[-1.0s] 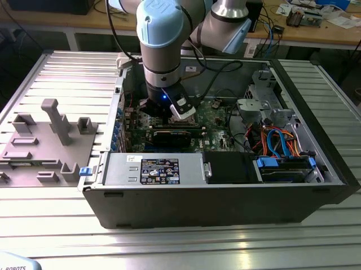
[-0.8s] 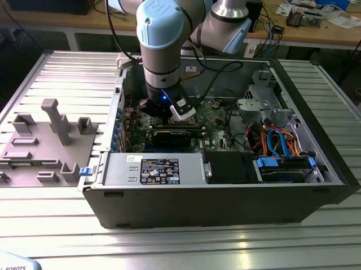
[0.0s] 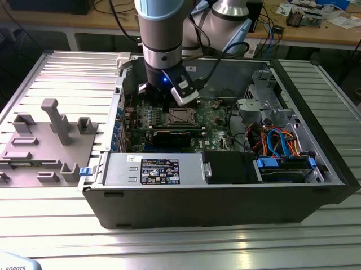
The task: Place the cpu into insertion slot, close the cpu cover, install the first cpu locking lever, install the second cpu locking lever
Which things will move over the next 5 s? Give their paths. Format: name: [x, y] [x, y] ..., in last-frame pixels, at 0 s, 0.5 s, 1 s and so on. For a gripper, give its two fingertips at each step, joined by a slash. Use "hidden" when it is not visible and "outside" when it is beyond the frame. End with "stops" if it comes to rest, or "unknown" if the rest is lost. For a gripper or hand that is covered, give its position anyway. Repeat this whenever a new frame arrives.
gripper: [167, 109]/[166, 109] [167, 108]/[167, 108] [172, 110]/[172, 110] [174, 112]/[173, 112] [173, 115]/[173, 115] [169, 118]/[169, 118] [168, 123]/[167, 123] [166, 126]/[166, 126] [166, 119]/[166, 119] [170, 121]/[170, 121] [173, 121]/[173, 121]

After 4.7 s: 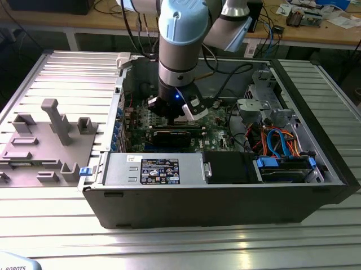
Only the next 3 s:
gripper: [171, 121]/[171, 121] [174, 121]/[174, 121] [177, 120]/[176, 120] [179, 119]/[178, 119] [180, 117]/[180, 117] [181, 114]/[181, 114] [181, 109]/[181, 109]

